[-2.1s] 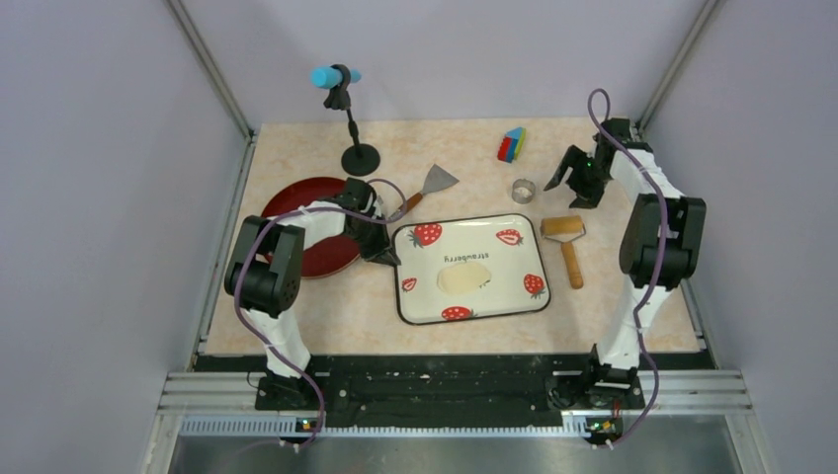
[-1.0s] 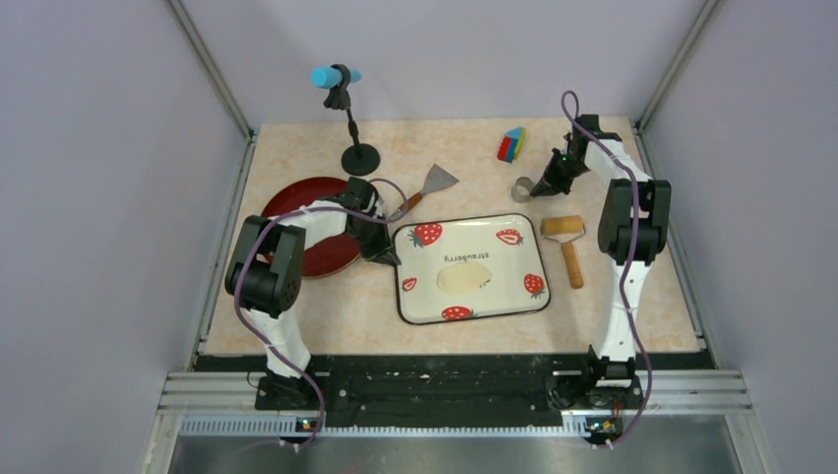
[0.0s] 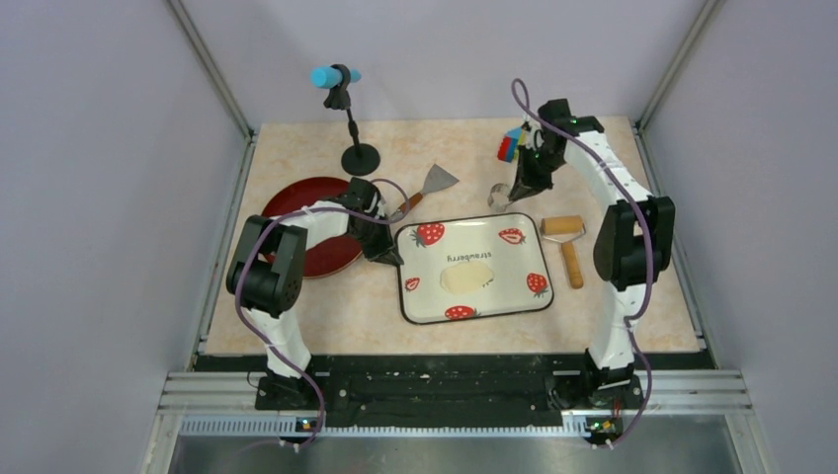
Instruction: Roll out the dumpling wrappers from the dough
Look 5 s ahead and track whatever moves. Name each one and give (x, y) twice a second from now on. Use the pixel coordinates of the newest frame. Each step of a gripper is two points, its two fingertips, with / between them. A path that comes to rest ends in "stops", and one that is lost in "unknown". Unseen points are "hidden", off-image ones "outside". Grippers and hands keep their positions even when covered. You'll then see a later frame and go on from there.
metal ring cutter: (499, 198) (483, 233) (469, 263) (470, 270) stops
robot's right gripper: (511, 199)/(512, 199) (492, 249)/(492, 249) (480, 258)/(480, 257) (480, 265)/(481, 264) (479, 270)/(479, 270) (478, 270)/(479, 270) (477, 268)/(478, 268) (476, 264)/(477, 263) (477, 268)/(477, 268) (477, 269)/(480, 267) (466, 265)/(492, 252)

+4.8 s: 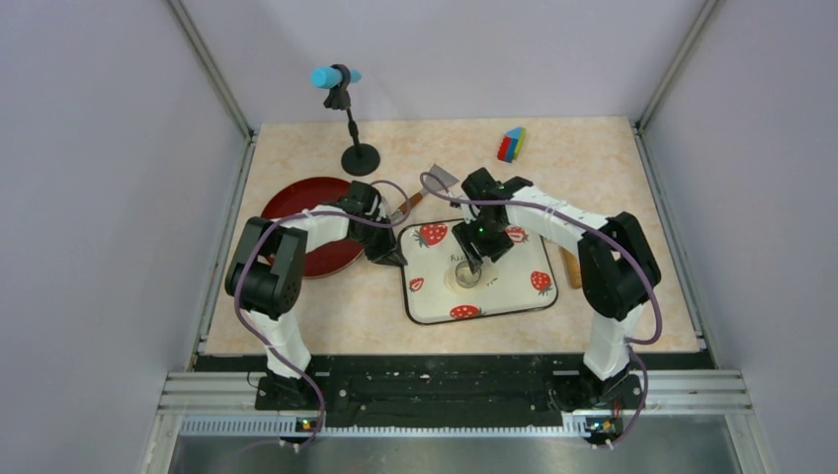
robot's left gripper: (403, 264)/(405, 263) (398, 252)/(411, 248) (449, 264)/(459, 261) (454, 272)/(461, 270) (456, 274)/(459, 273) stops
robot's right gripper: (473, 270)/(491, 260) (467, 251)/(494, 243) (485, 257)/(499, 259) (482, 271)/(490, 274) (481, 275)/(484, 276) (479, 276)/(479, 276) (480, 278)/(480, 278) stops

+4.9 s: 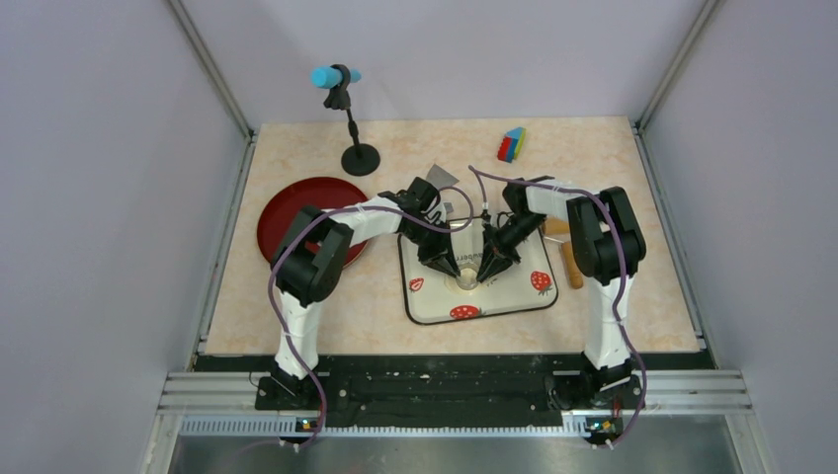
robot's left gripper: (458, 276)/(458, 276) (458, 277)/(458, 276) (458, 277)/(458, 277) (457, 278)/(458, 278) (458, 277)/(459, 277) (453, 279)/(461, 277) (447, 269)/(461, 266) (436, 253)/(449, 246) (452, 268)/(460, 264) (455, 276)/(460, 274) (459, 276)/(459, 276)
robot's right gripper: (480, 283)/(480, 283) (480, 284)/(480, 284) (480, 285)/(480, 285) (480, 285)/(481, 286) (478, 282)/(482, 283) (478, 279)/(491, 280) (479, 267)/(501, 267) (482, 248)/(506, 251) (482, 267)/(496, 271) (481, 275)/(485, 277) (480, 278)/(481, 279)

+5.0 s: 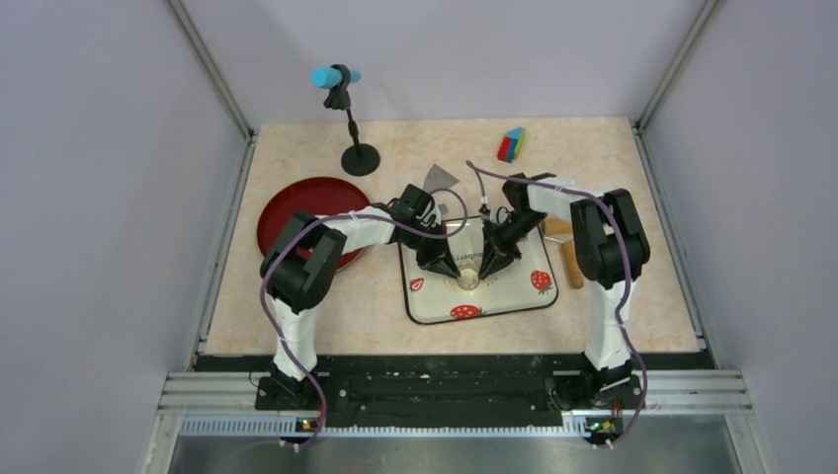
robot's left gripper: (459, 276)/(459, 276) (459, 276)/(459, 276) (458, 276)/(459, 276) (450, 264)/(463, 261) (433, 254)/(445, 246) (385, 270)/(398, 261) (403, 279)/(412, 273) (408, 279)/(410, 277) stops
robot's right gripper: (480, 278)/(481, 279) (481, 281)/(481, 281) (480, 280)/(484, 281) (474, 264)/(496, 266) (486, 251)/(512, 256) (494, 266)/(517, 273) (492, 271)/(507, 278) (491, 270)/(501, 276) (488, 266)/(496, 270) (486, 262)/(491, 264) (487, 261)/(488, 261)

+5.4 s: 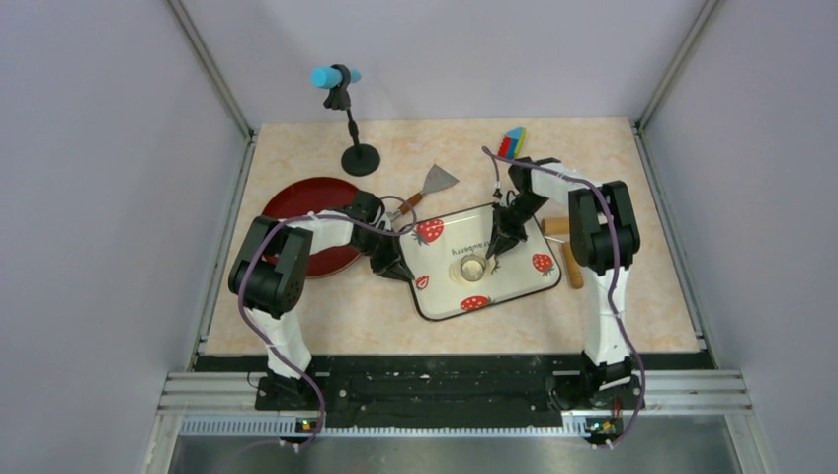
flattened pale dough sheet: (471, 270) (472, 265) (473, 260) (466, 262) (463, 264) (461, 266) (461, 267) (468, 266) (484, 257) (511, 229) (510, 202)
robot's right gripper: (489, 257)/(490, 258) (488, 239)/(489, 239) (485, 232)/(486, 232) (467, 236)/(467, 237) (452, 238)/(453, 238) (444, 246)/(445, 246) (452, 251)/(453, 251) (463, 252)/(464, 252) (487, 235)/(488, 235) (517, 202)/(517, 202) (513, 176)/(514, 176)

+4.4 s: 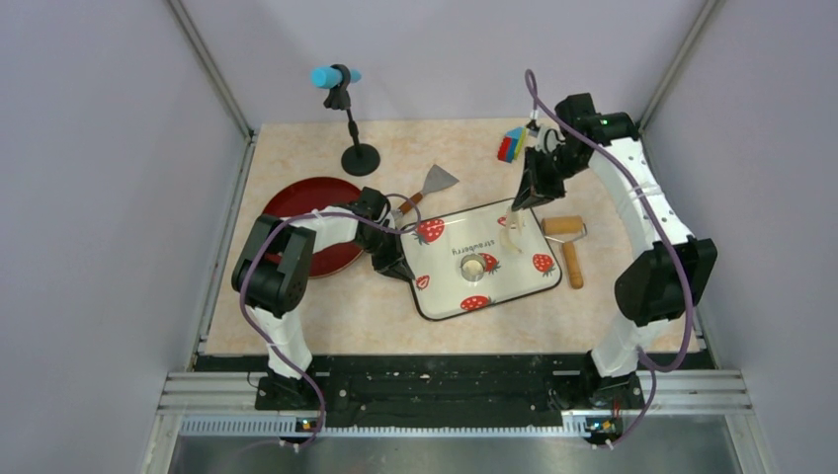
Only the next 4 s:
flattened pale dough sheet: (511, 233) (511, 203) (510, 207) (515, 221) (518, 221) (521, 222) (525, 228) stops
robot's right gripper: (514, 208)/(515, 208) (514, 177)/(515, 178) (513, 193)/(514, 193) (518, 214)/(520, 214) (506, 211)/(537, 212) (517, 178)/(552, 180) (508, 204)/(541, 208) (484, 253)/(507, 254) (480, 270)/(496, 272)

